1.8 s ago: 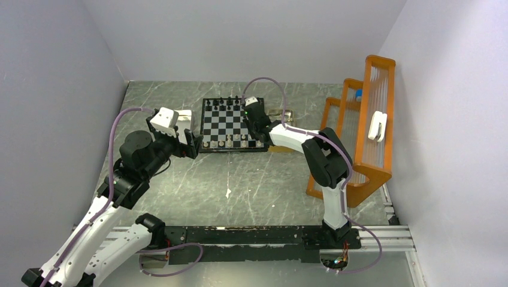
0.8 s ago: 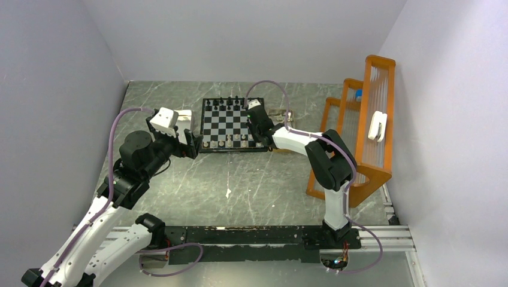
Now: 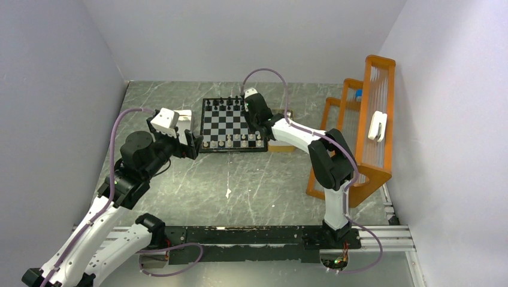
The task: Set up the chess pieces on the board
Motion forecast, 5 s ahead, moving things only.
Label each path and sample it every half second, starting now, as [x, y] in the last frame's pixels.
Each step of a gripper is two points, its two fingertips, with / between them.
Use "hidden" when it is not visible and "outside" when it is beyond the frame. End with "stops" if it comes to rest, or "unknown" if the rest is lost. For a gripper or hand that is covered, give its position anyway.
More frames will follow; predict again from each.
white chess pawn: hidden hidden [281, 123] hidden hidden hidden hidden hidden hidden [260, 121] [249, 121]
robot's left gripper: [179, 128]/[203, 136] [179, 128]/[203, 136] [182, 130]/[205, 138] [181, 130]/[204, 138] [180, 130]/[203, 138] [180, 130]/[203, 138] [180, 130]/[203, 138] [184, 132]/[205, 139] [195, 135]/[213, 140] [214, 137]/[228, 139] [222, 122]/[232, 126]
robot's right gripper: [250, 123]/[255, 121] [248, 124]/[252, 122] [275, 109]/[280, 108] [280, 112]/[285, 113] [282, 118]/[286, 120] [281, 122]/[285, 123] [280, 125]/[283, 125] [282, 129]/[285, 129] [276, 122]/[279, 122] [259, 130]/[261, 129] [247, 124]/[248, 126]

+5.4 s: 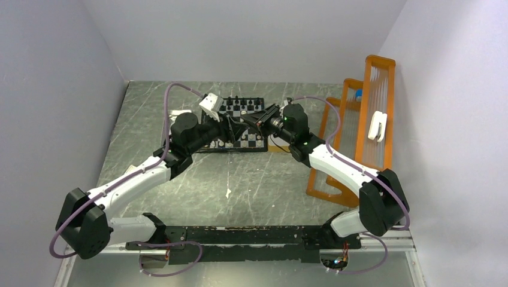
white chess pawn: [241, 120] [242, 117] [239, 129] [240, 139] [240, 152] [239, 158] hidden hidden [243, 143] stops
robot's left gripper: [238, 119]/[248, 126] [229, 114]/[243, 118] [230, 121]/[243, 122] [226, 126]/[237, 136] [241, 149]/[238, 166] [243, 152]/[239, 164] [240, 154]/[239, 158] [238, 151]/[238, 155] [245, 142]/[247, 146] stops
robot's right gripper: [242, 116]/[243, 119] [241, 121]/[242, 122] [239, 133]/[241, 133] [242, 144]/[244, 143] [243, 157]/[244, 156] [241, 160]/[241, 160] [239, 159]/[240, 159] [243, 148]/[248, 144] [244, 141]/[250, 138] stops

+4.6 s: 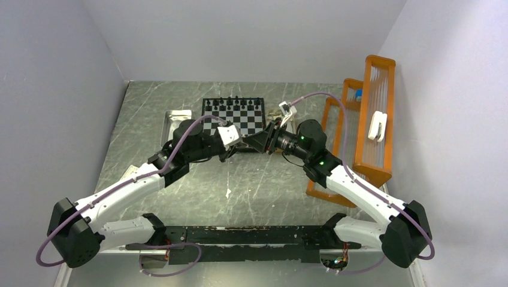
white chess pawn: [242, 142] [241, 142] [242, 138] [242, 128] hidden hidden hidden hidden hidden hidden hidden
robot's left gripper: [245, 141]/[247, 145] [246, 141]/[247, 145] [244, 138]/[248, 147] [219, 131]/[235, 152] [189, 135]/[213, 147] [170, 134]/[196, 143] stops
robot's right gripper: [244, 138]/[248, 137] [244, 138]/[247, 137] [245, 138]/[247, 137] [244, 125]/[247, 125] [236, 137]/[239, 136] [236, 141]/[238, 140] [236, 141]/[238, 140] [236, 142]/[239, 141] [235, 142]/[239, 140] [233, 139]/[238, 137] [233, 137]/[238, 135]

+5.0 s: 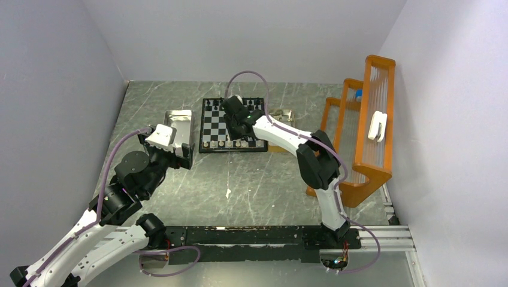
robot's left gripper: [168, 133]/[195, 142] [168, 133]/[195, 142] [190, 139]/[213, 150] [199, 136]/[219, 145] [196, 137]/[216, 145] [196, 136]/[216, 145] [196, 136]/[216, 145] [195, 135]/[215, 145] [197, 136]/[217, 146] stops
robot's right gripper: [233, 136]/[238, 135] [243, 140]/[247, 139] [272, 113]/[276, 112] [282, 114]/[286, 112] [281, 114]/[288, 109] [276, 119]/[282, 114] [275, 121]/[280, 116] [272, 123]/[276, 120] stops

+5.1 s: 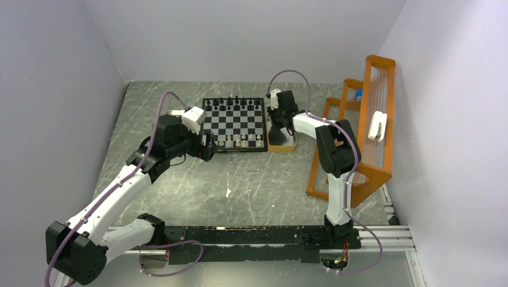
white chess pawn: hidden hidden hidden hidden [264, 116] [259, 119] [258, 124] [259, 125] hidden hidden hidden
robot's left gripper: [199, 137]/[218, 147] [201, 138]/[219, 148] [200, 138]/[219, 148] [208, 143]/[225, 147] [230, 126]/[238, 125] [250, 117]/[255, 114] [259, 123]/[262, 120] [260, 125]/[261, 124] [257, 124]/[258, 123] [253, 128]/[254, 129] [252, 136]/[254, 137]
robot's right gripper: [273, 124]/[277, 123] [275, 131]/[280, 130] [276, 131]/[280, 130] [279, 123]/[282, 121] [273, 120]/[276, 119] [258, 123]/[262, 121] [257, 125]/[261, 123] [258, 127]/[261, 125] [255, 135]/[266, 128] [261, 136]/[279, 125] [274, 129]/[296, 127]

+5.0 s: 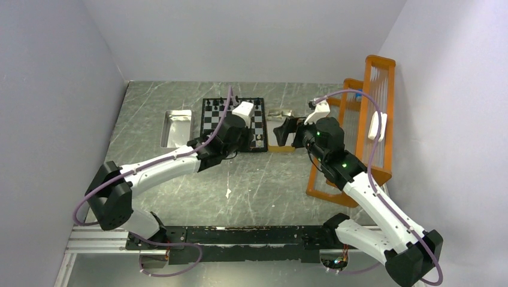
robot's right gripper: [275, 129]/[297, 127] [284, 128]/[307, 129] [286, 131]/[309, 133] [288, 130]/[311, 131] [287, 127]/[309, 128] [284, 127]/[307, 127] [281, 127]/[303, 127] stops

